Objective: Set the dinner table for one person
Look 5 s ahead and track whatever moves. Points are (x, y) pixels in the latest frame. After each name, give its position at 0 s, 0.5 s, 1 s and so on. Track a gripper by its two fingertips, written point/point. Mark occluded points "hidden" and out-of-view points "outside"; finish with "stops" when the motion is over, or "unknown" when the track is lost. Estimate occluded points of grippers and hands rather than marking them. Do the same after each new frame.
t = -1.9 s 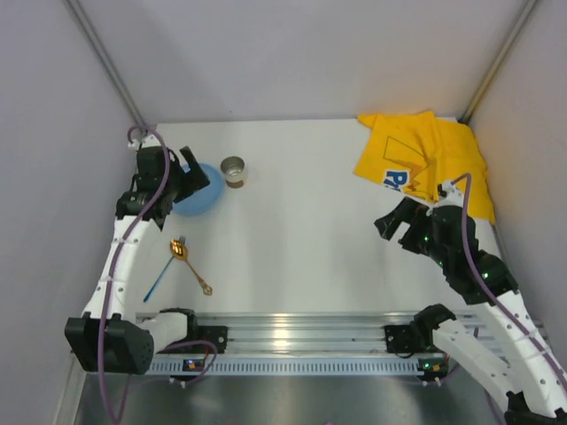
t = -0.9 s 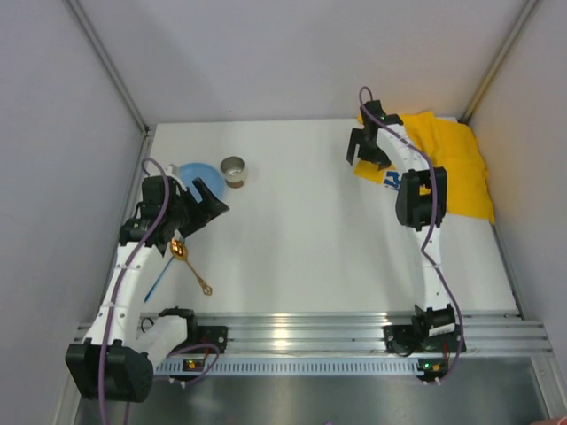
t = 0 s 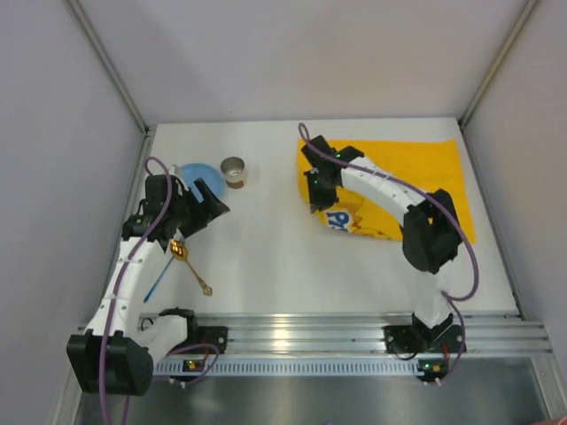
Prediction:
yellow cloth placemat: (385, 189) (344, 221) (332, 230) (332, 233) (332, 237) stops
metal cup: (233, 172) (232, 172) (232, 172) (232, 172) hidden (232, 172) (232, 172) (235, 155) (294, 181) (314, 207) (315, 215)
robot's left gripper: (207, 223)/(228, 208) (213, 219)/(234, 206) (255, 259)/(278, 254) (256, 264)/(279, 260) (246, 222)/(272, 216) (204, 187)/(225, 175) (213, 176)/(228, 167) (225, 159)/(226, 158) (286, 179)/(287, 179) (301, 201)/(303, 201) (295, 218)/(296, 218)
robot's right gripper: (312, 210)/(317, 210) (315, 241)/(346, 239) (357, 243)/(386, 245) (357, 263)/(384, 267) (354, 239)/(384, 246) (364, 240)/(397, 245) (366, 241)/(400, 245) (363, 233)/(397, 236) (325, 178)/(353, 182) (327, 221)/(356, 226) (337, 208)/(365, 214)

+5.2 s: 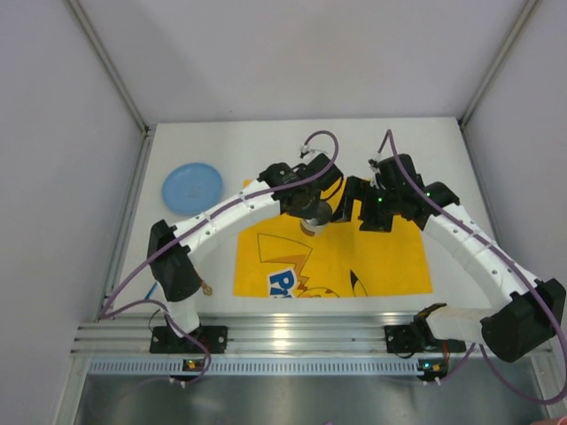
metal cup: (315, 218) (329, 224) (340, 204) (360, 188) (386, 194) stops
blue plate: (192, 189) (192, 189) (192, 189) (192, 189) (192, 189) (192, 189) (192, 189) (197, 185) (236, 185) (301, 217) (318, 241)
robot's left gripper: (303, 213)/(305, 213) (318, 216)/(320, 216) (303, 202)/(335, 210) (210, 184)/(239, 173) (177, 199)/(201, 182) (164, 209)/(185, 190) (172, 216)/(191, 198) (182, 198)/(182, 198) (193, 183)/(193, 183) (275, 233)/(275, 233) (273, 245)/(290, 241)
robot's right gripper: (332, 219)/(360, 227) (331, 220)/(350, 225) (344, 224)/(346, 224) (385, 192)/(387, 193) (394, 199)/(403, 200) (386, 195)/(417, 202) (401, 182)/(435, 193) (405, 211)/(440, 222) (407, 200)/(442, 213) (410, 221)/(446, 235) (411, 240)/(447, 253)

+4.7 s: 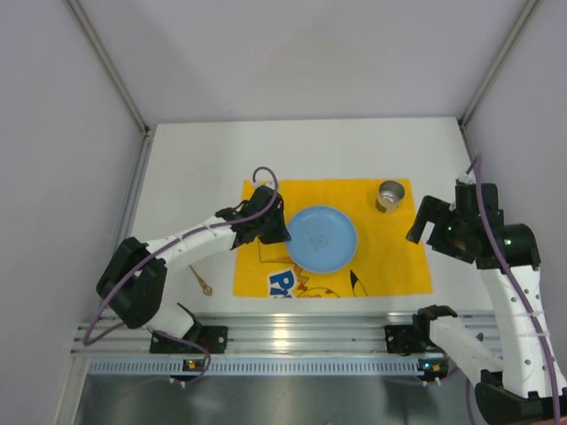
gold spoon: (190, 266) (190, 266) (190, 266) (190, 266) (194, 258) (249, 210) (328, 211) (369, 239) (369, 247) stops
robot's left gripper: (289, 238)/(289, 238) (245, 241)/(270, 233) (189, 266)/(210, 250) (185, 282)/(201, 264) (189, 256)/(189, 256) (216, 209)/(216, 209) (345, 202)/(345, 202) (371, 234)/(371, 234) (358, 241)/(374, 238) (215, 231)/(229, 224) (178, 247)/(191, 240)
robot's right gripper: (410, 235)/(446, 248) (412, 243)/(448, 256) (406, 248)/(441, 259) (403, 248)/(439, 258) (399, 248)/(435, 256) (398, 238)/(434, 246) (409, 218)/(446, 228) (411, 231)/(447, 241) (405, 235)/(440, 245) (399, 244)/(434, 254) (392, 243)/(426, 254)

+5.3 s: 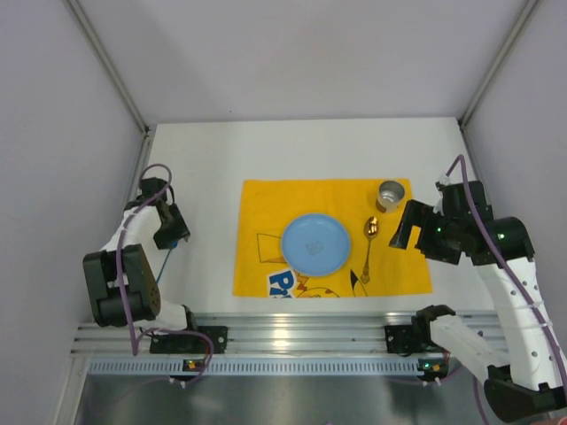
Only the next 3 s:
blue fork: (165, 262) (165, 262) (169, 261) (190, 247) (235, 212) (261, 227) (268, 239)
robot's left gripper: (172, 247)/(185, 240) (162, 250)/(177, 244) (166, 250)/(174, 246) (178, 242)/(178, 242) (229, 189)/(229, 189) (269, 219)/(269, 219) (244, 206)/(273, 200)
robot's right gripper: (392, 243)/(426, 254) (390, 237)/(425, 248) (391, 230)/(426, 239) (389, 228)/(425, 236) (392, 239)/(426, 249) (396, 244)/(431, 254) (400, 229)/(434, 238)

